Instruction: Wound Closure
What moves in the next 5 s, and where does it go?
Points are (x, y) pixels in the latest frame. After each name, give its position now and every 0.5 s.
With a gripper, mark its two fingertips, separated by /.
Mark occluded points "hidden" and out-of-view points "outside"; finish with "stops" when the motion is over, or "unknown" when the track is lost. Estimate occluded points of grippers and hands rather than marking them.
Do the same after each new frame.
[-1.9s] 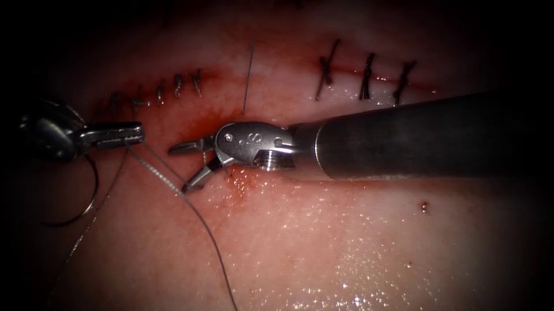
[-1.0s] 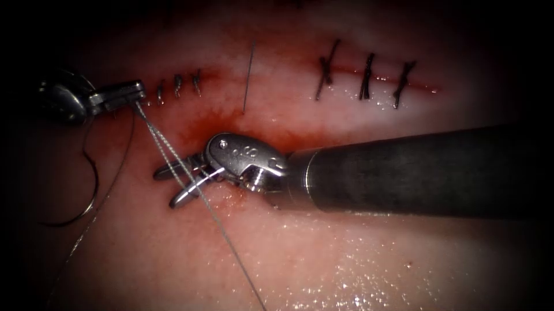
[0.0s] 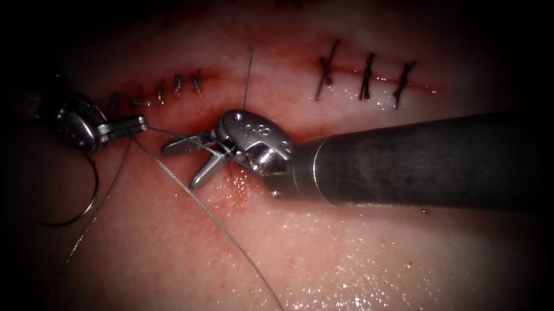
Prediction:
gray suture thread: (187, 187) (201, 179) (216, 169) (226, 173) (233, 172) (234, 164) (235, 155) (237, 148) (234, 145) (226, 146) (224, 139)
left gripper: (145, 119)/(147, 127) (178, 147)/(180, 155) (203, 130)/(204, 136) (217, 150)/(218, 157) (227, 156)/(228, 164) (231, 142)/(232, 150) (235, 129)/(235, 136) (240, 114)/(241, 122) (235, 109)/(237, 117) (217, 94)/(219, 102) (211, 44)/(215, 52)
right gripper: (162, 152)/(191, 187) (173, 120)/(194, 159) (178, 119)/(198, 154) (198, 104)/(211, 138) (216, 91)/(221, 124) (233, 83)/(229, 111) (250, 75)/(236, 98) (255, 64)/(240, 84) (239, 62)/(226, 78) (227, 87)/(223, 92) (223, 122)/(220, 127)

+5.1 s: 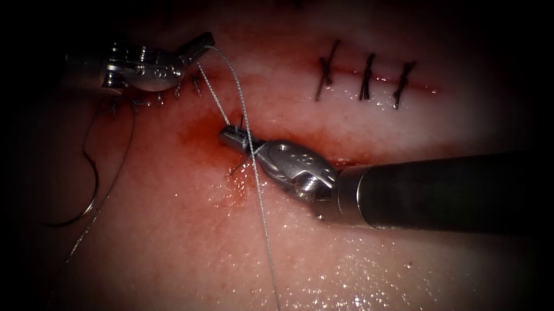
gray suture thread: (223, 138) (224, 131) (222, 130) (214, 130) (206, 131) (208, 132) (225, 134) (232, 144) (213, 170) (187, 199) (192, 204)
left gripper: (210, 35)/(214, 42) (215, 8)/(218, 13) outside outside outside outside outside outside (175, 86)/(177, 96) (186, 172)/(187, 182) (186, 184)/(188, 194)
right gripper: (222, 129)/(219, 134) (227, 152)/(223, 158) (235, 168)/(231, 174) (231, 179)/(227, 184) (228, 189)/(224, 195) (226, 196)/(221, 203) (226, 199)/(218, 208) (243, 183)/(225, 210) (236, 158)/(221, 184) (204, 141)/(203, 148) (181, 117)/(179, 124)

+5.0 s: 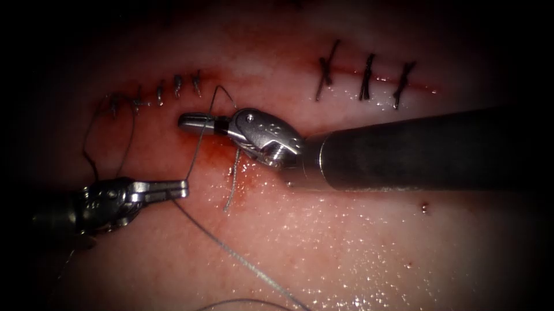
gray suture thread: (192, 204) (222, 187) (229, 180) (232, 176) (232, 176) (222, 195) (212, 213) (203, 232) (204, 232) (211, 232) (220, 230)
left gripper: (186, 184)/(188, 194) (190, 163)/(191, 172) (190, 138)/(192, 147) (202, 125)/(203, 135) (202, 128)/(203, 136) (195, 188)/(196, 194) (189, 248)/(189, 252) (183, 308)/(182, 310) outside outside outside
right gripper: (181, 117)/(179, 124) (177, 114)/(177, 121) (196, 143)/(199, 152) (214, 175)/(219, 181) (216, 175)/(245, 199) (224, 160)/(245, 177) (232, 144)/(245, 155) (240, 128)/(245, 133) (238, 113)/(242, 119) (243, 92)/(247, 98) (241, 88)/(241, 94)

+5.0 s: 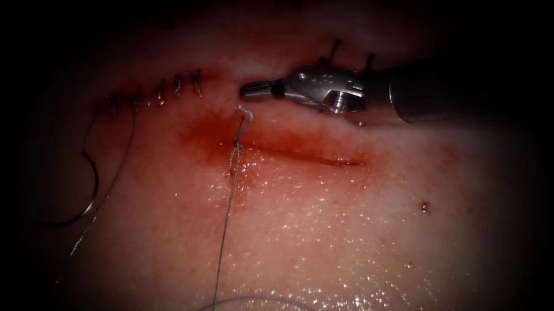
gray suture thread: (220, 230) (220, 230) (222, 230) (222, 232) (222, 230) (221, 230) (220, 230) (217, 230) (207, 228) (200, 224) (207, 219)
left gripper: outside outside outside outside outside outside outside outside outside (197, 232)/(197, 244) (189, 174)/(188, 185)
right gripper: (241, 88)/(241, 94) (254, 85)/(246, 110) (244, 98)/(236, 121) (242, 111)/(235, 134) (240, 100)/(238, 105) (238, 101)/(237, 107) (236, 102)/(235, 108) (232, 91)/(229, 105) (229, 82)/(223, 107) (216, 125)/(216, 133) (196, 154)/(198, 161)

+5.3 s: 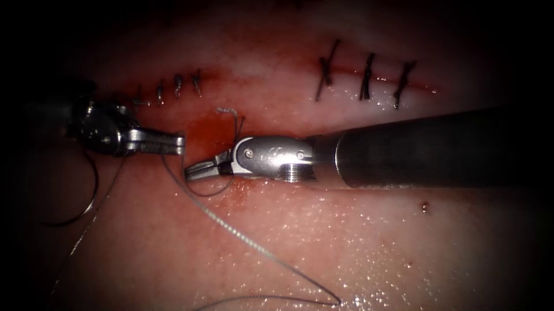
gray suture thread: (211, 216) (209, 216) (184, 221) (186, 225) (196, 228) (206, 222) (216, 216) (229, 208) (242, 200) (248, 197) (244, 193)
left gripper: (184, 139)/(183, 150) (181, 144)/(180, 155) (179, 186)/(175, 197) (170, 177)/(166, 187) (161, 160)/(158, 170) (165, 163)/(162, 171) (188, 173)/(186, 182) (206, 172)/(205, 180) (223, 170)/(224, 179) (230, 170)/(232, 179) (220, 163)/(222, 171)
right gripper: (184, 171)/(187, 178) (178, 168)/(181, 175) (170, 163)/(172, 170) (154, 183)/(157, 190) (144, 203)/(149, 212) (167, 181)/(171, 190) (183, 129)/(183, 141) (200, 115)/(195, 137) (217, 101)/(207, 134) (224, 100)/(211, 134) (220, 111)/(213, 128)

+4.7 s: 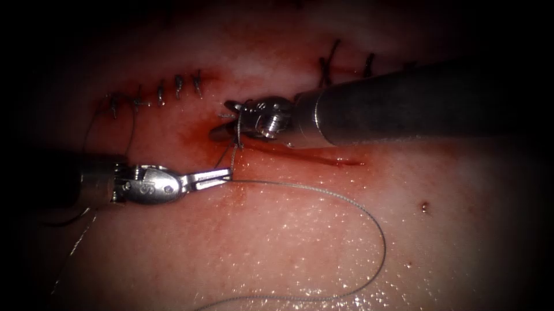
gray suture thread: (248, 197) (242, 190) (232, 175) (229, 152) (226, 145) stops
left gripper: (230, 171)/(232, 180) (214, 157)/(216, 166) (190, 108)/(191, 117) (181, 29)/(183, 35) outside outside outside outside outside outside outside
right gripper: (225, 103)/(210, 136) (216, 116)/(215, 123) (220, 120)/(218, 126) (226, 157)/(224, 164) (222, 178)/(220, 185) (222, 190)/(220, 197) (223, 197)/(222, 203) (225, 203)/(224, 209) (225, 215)/(224, 224) (224, 227)/(223, 239) (236, 217)/(229, 258)

